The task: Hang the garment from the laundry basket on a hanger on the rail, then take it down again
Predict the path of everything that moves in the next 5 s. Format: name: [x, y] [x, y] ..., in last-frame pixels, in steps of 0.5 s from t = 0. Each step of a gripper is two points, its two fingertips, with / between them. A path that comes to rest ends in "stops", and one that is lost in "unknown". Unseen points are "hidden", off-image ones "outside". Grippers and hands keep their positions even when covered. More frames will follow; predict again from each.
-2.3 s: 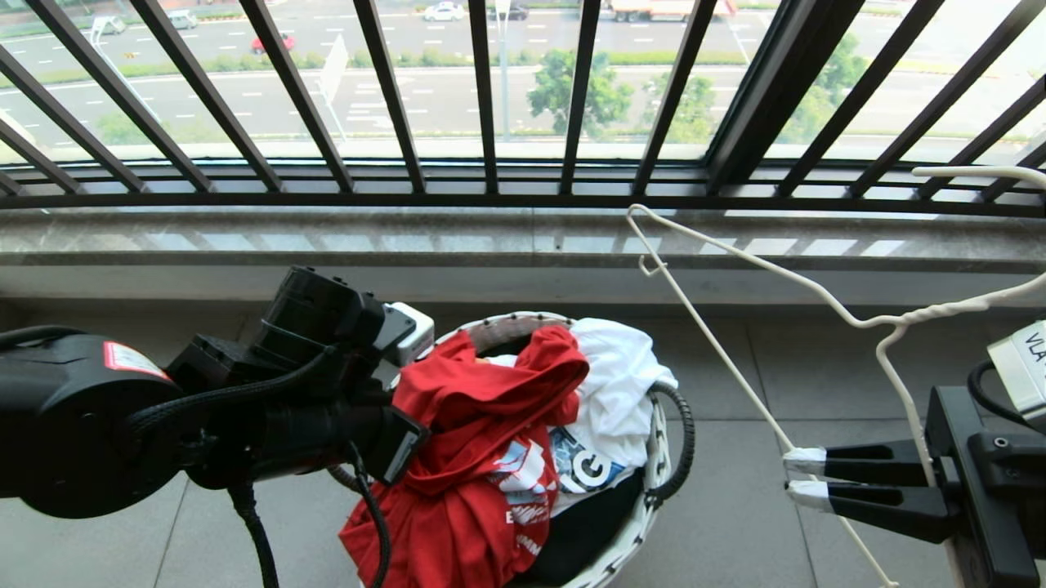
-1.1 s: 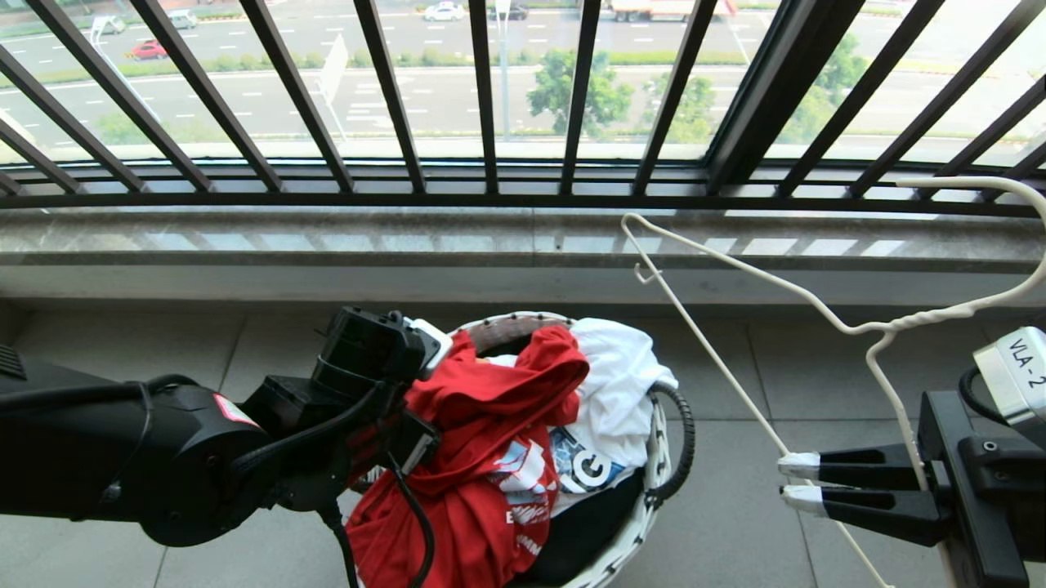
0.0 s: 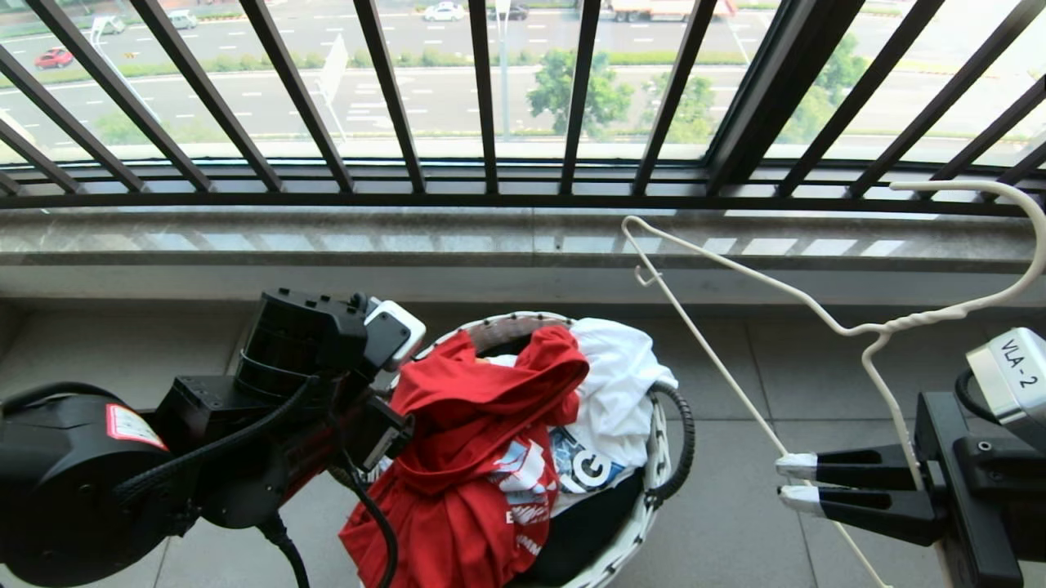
white wire hanger: [847, 400] [847, 400] [847, 400] [850, 400] [850, 400] [850, 400] [850, 400] [850, 419] [830, 479] [786, 541] [753, 559]
robot's left gripper: [342, 358]/[416, 415] [361, 372]/[432, 431] [360, 379]/[429, 432] [357, 380]/[425, 430] [357, 379]/[426, 426] [358, 379]/[425, 425] [386, 398]/[398, 406] [391, 392]/[395, 395] [398, 364]/[402, 366] [410, 350]/[415, 352] [411, 333]/[416, 335]
robot's right gripper: [786, 497]/[785, 478] [786, 498]/[784, 479] [785, 498]/[784, 480] [788, 499]/[786, 480] [788, 499]/[787, 480] [788, 499]/[787, 480] [788, 498]/[787, 479] [792, 508]/[790, 488] outside outside outside

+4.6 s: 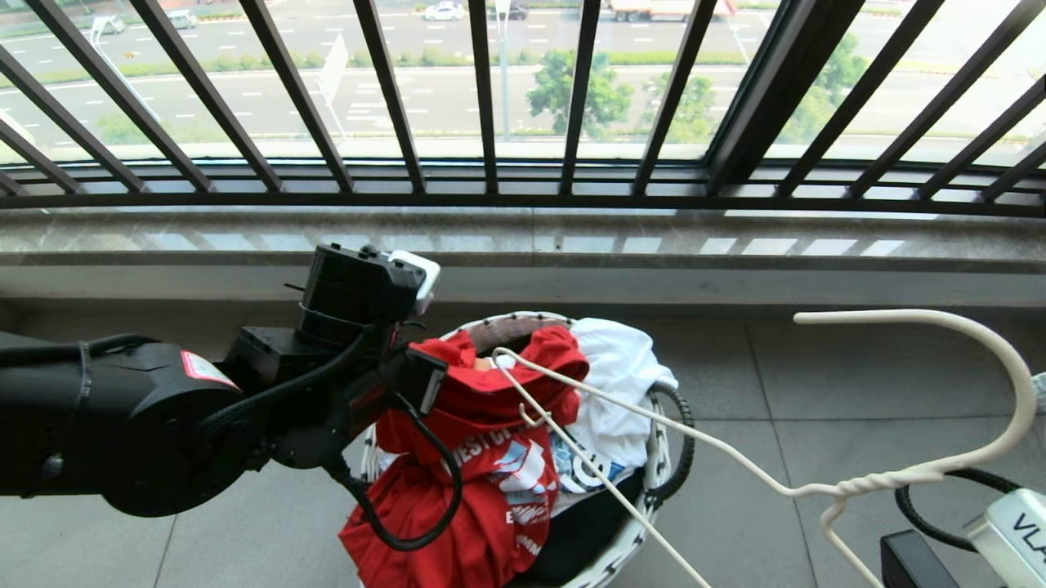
white wire hanger: [775, 552] [748, 562] [719, 581] [670, 539] [667, 540] [681, 525] [705, 537] [729, 550] [727, 559] [712, 566] [670, 539]
robot's left gripper: [414, 348]/[419, 350] [408, 329]/[413, 331] [420, 308]/[425, 311] [429, 324]/[435, 327] [421, 349]/[427, 353] [409, 340]/[415, 343] [434, 333]/[440, 337] [455, 339]/[460, 343] [450, 313]/[456, 317] [434, 304]/[440, 308] [427, 306]/[433, 310]

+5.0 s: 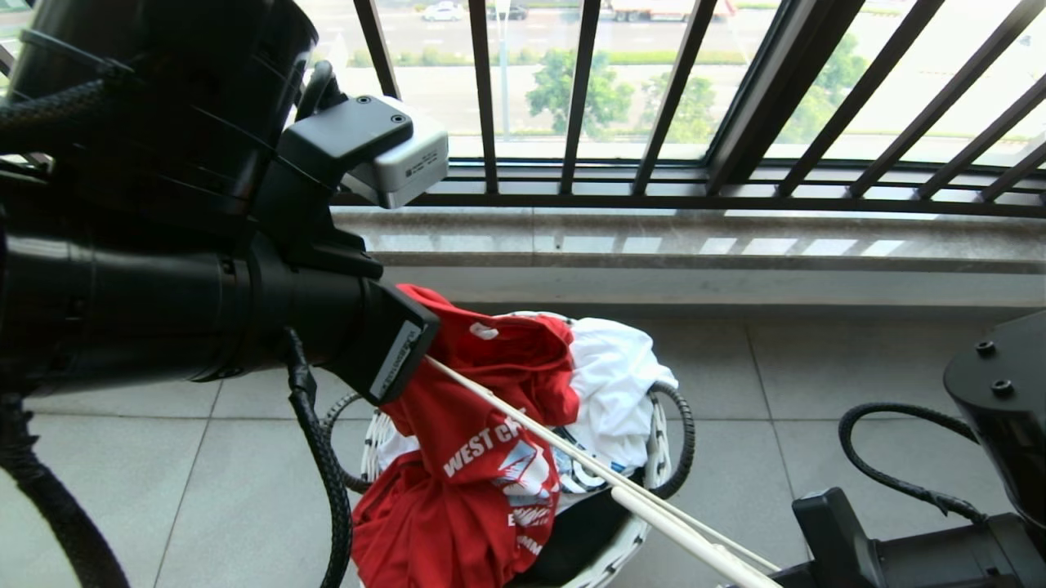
red printed T-shirt: [467, 439] [464, 453] [464, 455] [463, 457] [463, 457] [463, 457] [463, 456] [463, 451] [464, 446] [464, 430] [463, 416]
white wire hanger: [670, 539] [662, 530] [674, 523] [678, 506] [678, 500] [672, 468] [677, 450] [682, 431] [686, 412] [669, 407] [646, 381]
robot's left gripper: [427, 306]/[433, 310] [414, 348]/[420, 353] [423, 359]/[429, 364] [405, 387]/[411, 393] [425, 382]/[431, 388] [412, 396]/[418, 402] [425, 382]/[431, 387] [422, 374]/[429, 379] [454, 344]/[461, 349] [474, 271]/[481, 275] [434, 236]/[441, 240]
robot's right gripper: outside outside outside/[716, 584] outside/[725, 574] [735, 573]/[728, 551] [737, 529]/[730, 508] [733, 520]/[727, 500] [721, 497]/[716, 476] [692, 497]/[688, 475] [665, 511]/[661, 488] [650, 495]/[647, 473]

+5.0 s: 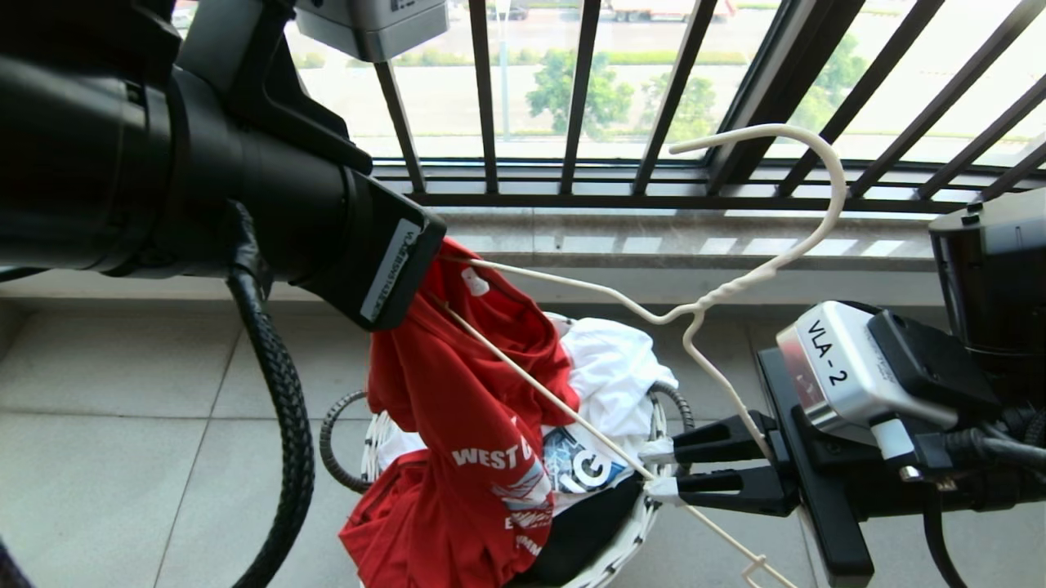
red printed T-shirt: [463, 416] [460, 413] [463, 409] [468, 410] [469, 410] [472, 406] [481, 398] [494, 391] [498, 385] [506, 380] [516, 376]
white wire hanger: [646, 381] [651, 414] [656, 452] [647, 444] [644, 422] [649, 404] [658, 387] [633, 353] [613, 358] [628, 351] [656, 341]
robot's left gripper: [434, 236]/[441, 240] [387, 226]/[394, 231] [430, 205]/[437, 210] [467, 207]/[474, 212] [500, 218]/[510, 220] [572, 246]/[584, 248] [677, 212]/[692, 215] [684, 231]/[697, 234] [684, 220]/[697, 223] [717, 221]/[732, 224] [684, 212]/[821, 238]
robot's right gripper: [650, 495]/[647, 473] [666, 542]/[662, 517] outside/[665, 576] [658, 579]/[652, 553] [663, 531]/[659, 508] [645, 514]/[642, 491] [651, 525]/[646, 501] [604, 449]/[603, 430] [582, 450]/[582, 432] [584, 435]/[585, 418] [597, 437]/[597, 419]

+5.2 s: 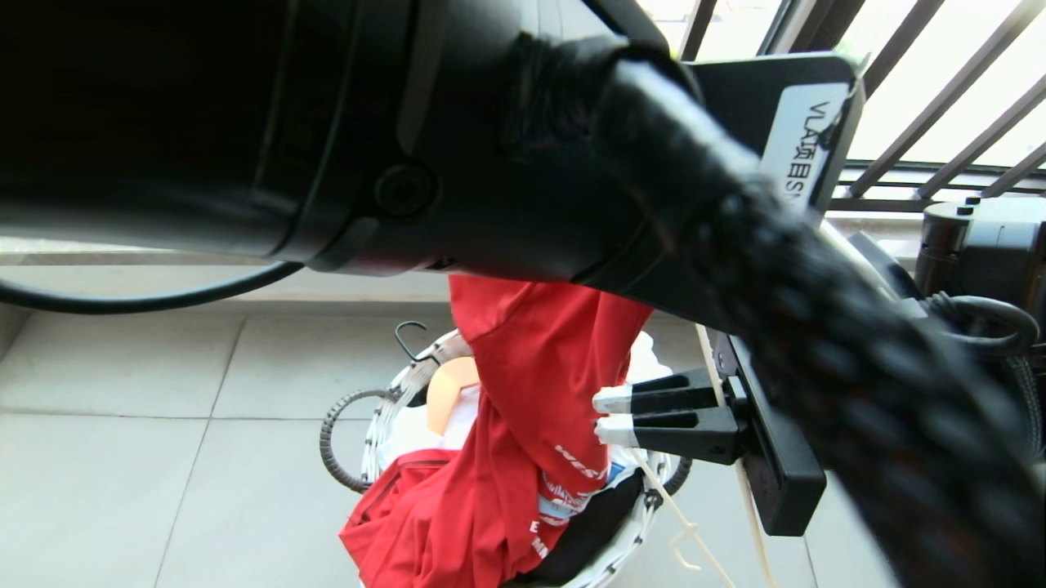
red printed T-shirt: [520, 374] [528, 373] [526, 375] [523, 378] [526, 379] [533, 380] [541, 382] [552, 386] [559, 390] [559, 393] [540, 403]
white wire hanger: [667, 336] [675, 334] [670, 338] [663, 342] [663, 343] [669, 341] [673, 337] [675, 336] [675, 336] [674, 338] [628, 342]
robot's left gripper: [669, 210]/[856, 247] [553, 261]/[738, 329] [426, 265]/[432, 266] [388, 259]/[392, 260] [400, 260]/[404, 261] [399, 265]/[403, 265] [399, 270]/[403, 271] [399, 275]/[403, 276] [399, 276]/[403, 277] [395, 283]/[399, 283] [376, 254]/[380, 255]
robot's right gripper: [600, 437]/[600, 419] [616, 427]/[616, 408] [619, 424]/[619, 406] [610, 424]/[610, 407] [613, 425]/[613, 408] [618, 426]/[618, 408] [621, 426]/[621, 408] [624, 425]/[624, 406] [624, 425]/[624, 406] [624, 424]/[624, 406] [610, 425]/[610, 407]

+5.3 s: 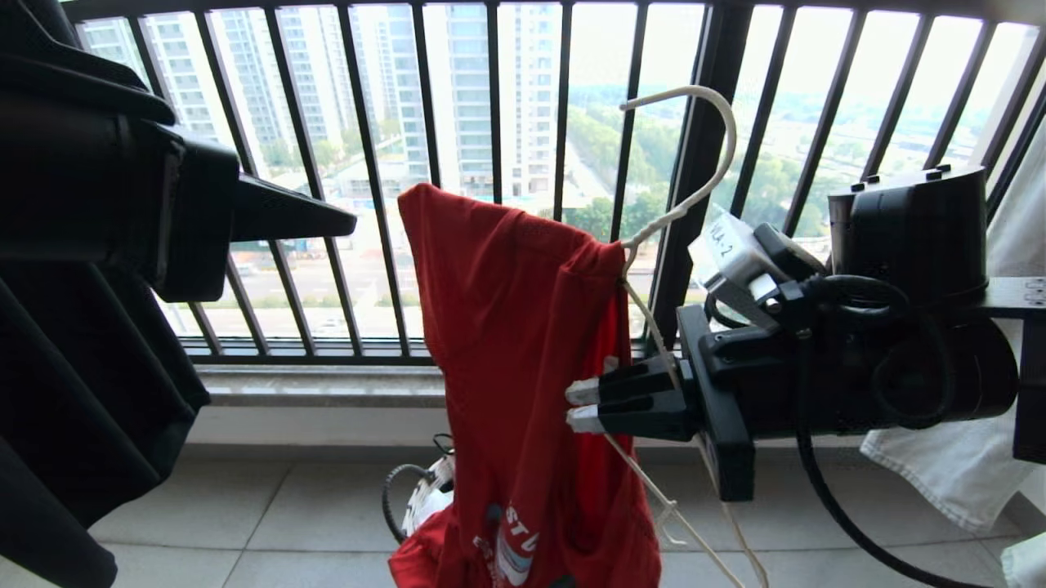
red printed T-shirt: [526, 410] [505, 445] [505, 454] [506, 460] [506, 466] [507, 470] [507, 469] [508, 476] [508, 478] [507, 479] [499, 479]
white wire hanger: [595, 345] [579, 357] [585, 369] [591, 381] [596, 394] [600, 401] [601, 397] [603, 400] [604, 395] [605, 389] [605, 385]
robot's left gripper: [350, 210]/[354, 211] [363, 260]/[365, 264] [426, 268]/[426, 271] [437, 242]/[437, 280] [465, 251]/[463, 309] [470, 260]/[462, 323] [486, 288]/[486, 357] [518, 309]/[531, 382] [517, 318]/[538, 392] [521, 332]/[531, 368] [522, 340]/[526, 353]
robot's right gripper: [573, 418]/[574, 402] [581, 445]/[580, 429] [593, 459]/[591, 441] [604, 490]/[601, 471] [614, 493]/[610, 473] [618, 492]/[614, 472] [619, 488]/[614, 467] [629, 489]/[624, 468] [630, 475]/[625, 453] stops

